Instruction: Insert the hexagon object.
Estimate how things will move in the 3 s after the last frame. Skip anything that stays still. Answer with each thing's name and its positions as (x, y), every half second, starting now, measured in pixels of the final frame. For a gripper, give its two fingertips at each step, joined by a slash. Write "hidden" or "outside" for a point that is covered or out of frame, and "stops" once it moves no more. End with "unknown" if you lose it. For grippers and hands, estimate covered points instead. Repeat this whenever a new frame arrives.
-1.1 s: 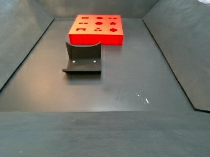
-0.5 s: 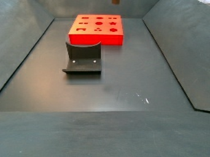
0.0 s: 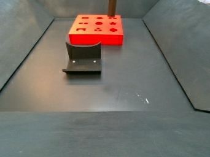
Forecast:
brown hexagonal peg: (112, 7) (114, 12) (114, 16) (115, 19) (115, 23) (116, 26) (116, 28)
robot gripper: outside (109, 8)/(119, 8) (110, 13)/(120, 12) (110, 17)/(120, 16) (111, 21)/(120, 20) (111, 24)/(120, 23) (111, 26)/(120, 25)

